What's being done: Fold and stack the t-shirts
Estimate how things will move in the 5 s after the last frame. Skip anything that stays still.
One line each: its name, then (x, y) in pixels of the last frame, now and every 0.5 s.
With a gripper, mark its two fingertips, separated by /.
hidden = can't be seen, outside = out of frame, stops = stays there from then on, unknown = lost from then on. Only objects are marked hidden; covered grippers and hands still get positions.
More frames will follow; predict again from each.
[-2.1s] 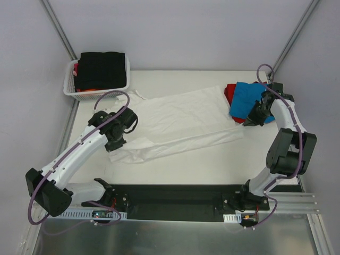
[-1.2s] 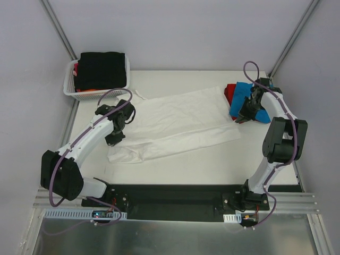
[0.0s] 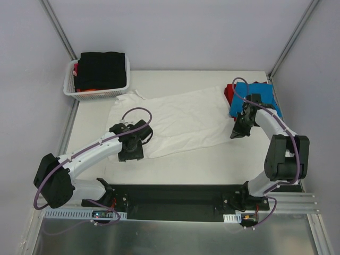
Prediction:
robot's left gripper: (125, 159)/(136, 158) (125, 159)/(137, 157) (121, 160)/(133, 158) (121, 160)/(133, 158) (120, 161)/(133, 159) (119, 162)/(131, 160) (118, 163)/(132, 160) (118, 163)/(132, 160) (120, 161)/(134, 159) (122, 160)/(136, 158) (123, 160)/(137, 158)
robot's right gripper: (231, 137)/(232, 137) (229, 136)/(229, 136) (225, 137)/(225, 137) (227, 146)/(227, 146) (229, 145)/(229, 145) (227, 131)/(227, 131) (234, 135)/(234, 135) (233, 138)/(233, 138) (234, 149)/(234, 149) (237, 156)/(237, 156) (229, 139)/(229, 139)

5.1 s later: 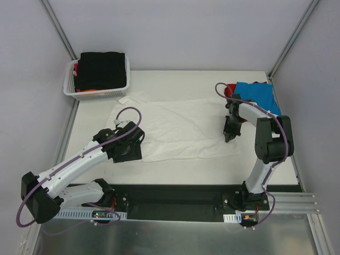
robot's left gripper: (123, 159)/(137, 158) (123, 161)/(137, 159) (119, 159)/(139, 158) (117, 147)/(137, 144) (119, 146)/(136, 143) (132, 150)/(134, 149) (123, 134)/(132, 132) (118, 151)/(128, 149) (113, 149)/(122, 147) (115, 149)/(124, 146) (121, 150)/(128, 147)
robot's right gripper: (227, 141)/(227, 141) (229, 150)/(229, 150) (226, 152)/(232, 154) (226, 152)/(233, 155) (236, 165)/(244, 169) (236, 163)/(243, 166) (234, 163)/(241, 166) (235, 165)/(242, 168) (236, 167)/(243, 170) stops

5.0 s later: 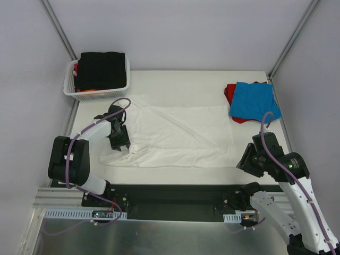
robot's left gripper: (121, 149)/(128, 147) (124, 146)/(127, 146) (121, 145)/(125, 144) (125, 145)/(129, 144) (127, 143)/(128, 143) (124, 142)/(127, 142) (125, 145)/(127, 144) (126, 145)/(126, 145) (122, 137)/(123, 137) (117, 133)/(118, 133) (115, 120)/(116, 120)

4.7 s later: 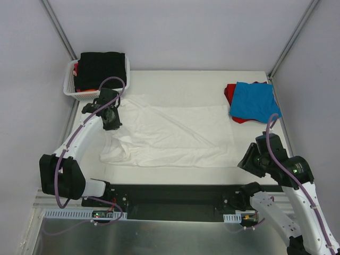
robot's left gripper: (115, 128)/(116, 128) (116, 118)/(117, 117) (119, 145)/(124, 144) (118, 149)/(125, 148) (118, 149)/(125, 147) (115, 144)/(123, 143) (119, 147)/(123, 146) (124, 148)/(124, 147) (122, 144)/(128, 143) (124, 143)/(130, 142) (127, 142)/(128, 142)

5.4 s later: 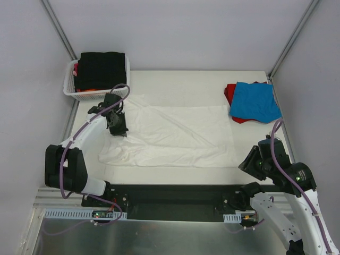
robot's left gripper: (126, 135)/(126, 135) (132, 126)/(133, 126) (139, 131)/(140, 131) (140, 123)/(141, 123) (142, 116)/(143, 116) (132, 125)/(149, 124) (129, 140)/(147, 139) (132, 150)/(134, 150) (126, 146)/(126, 146) (110, 145)/(110, 145) (131, 139)/(132, 139)

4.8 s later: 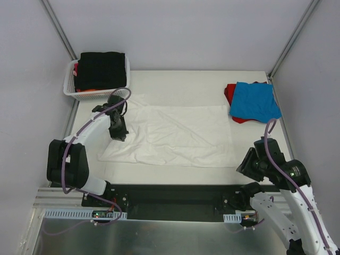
robot's left gripper: (123, 140)/(123, 140) (131, 143)/(132, 143) (114, 144)/(115, 144) (110, 146)/(111, 146) (106, 143)/(125, 137) (111, 139)/(127, 133) (122, 145)/(123, 145) (134, 146)/(135, 146) (134, 150)/(134, 149) (133, 155)/(134, 155) (135, 150)/(136, 150)
robot's right gripper: (238, 169)/(245, 173) (238, 169)/(245, 172) (236, 167)/(243, 171) (237, 165)/(237, 165) (224, 165)/(235, 169) (214, 154)/(231, 160) (222, 157)/(222, 157) (214, 151)/(214, 151) (207, 157)/(207, 157) (208, 164)/(208, 164) (217, 156)/(217, 156)

